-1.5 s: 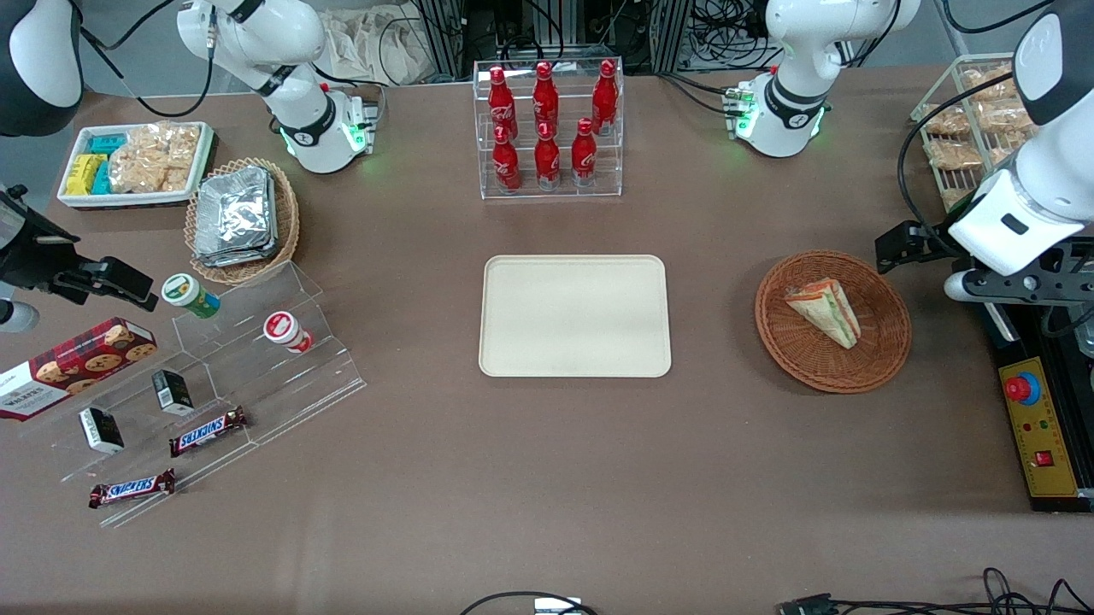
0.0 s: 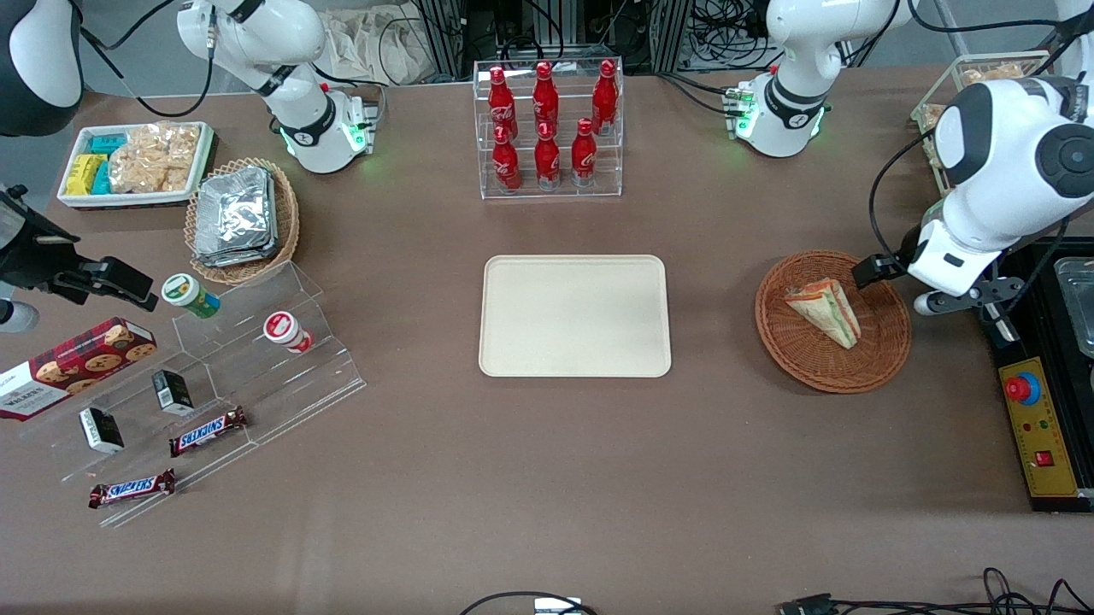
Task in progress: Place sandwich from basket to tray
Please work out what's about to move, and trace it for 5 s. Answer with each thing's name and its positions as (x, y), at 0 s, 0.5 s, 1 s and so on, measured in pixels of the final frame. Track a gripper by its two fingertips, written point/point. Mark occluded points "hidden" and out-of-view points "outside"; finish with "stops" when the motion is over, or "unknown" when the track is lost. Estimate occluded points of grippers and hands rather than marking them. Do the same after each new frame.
wrapped triangular sandwich: (826, 311) (826, 311) (826, 311) (826, 311) (826, 311) (830, 312) (847, 315) (847, 317) (767, 318) (676, 313) (631, 307)
gripper: (861, 284)/(914, 273) (841, 292)/(887, 274) (827, 299)/(865, 277) (820, 307)/(855, 284) (811, 310)/(844, 287) (816, 307)/(830, 297) (839, 304)/(850, 298) (853, 304)/(868, 301) (760, 304)/(776, 305) (668, 284)/(683, 285) (626, 288)/(639, 289)

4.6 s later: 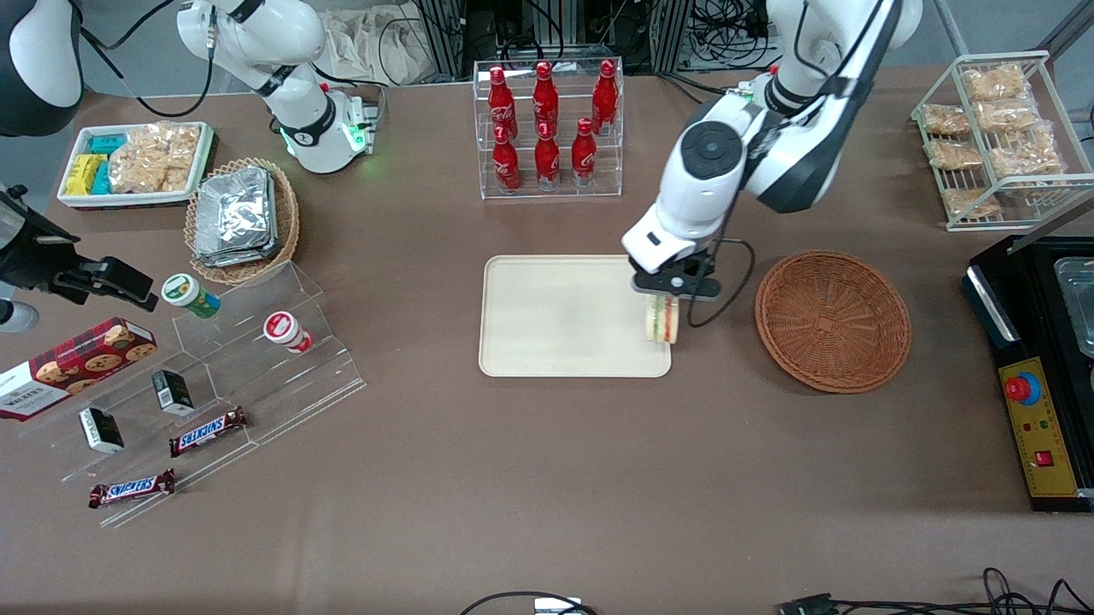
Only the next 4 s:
wrapped triangular sandwich: (662, 311) (630, 307) stops
gripper: (657, 283)/(671, 285) (625, 288)/(638, 290) (623, 287)/(636, 289) (616, 285)/(643, 289) (616, 301)/(663, 300) (673, 335)/(726, 324) (770, 329)/(828, 317) (842, 298)/(906, 291) (894, 252)/(965, 253)

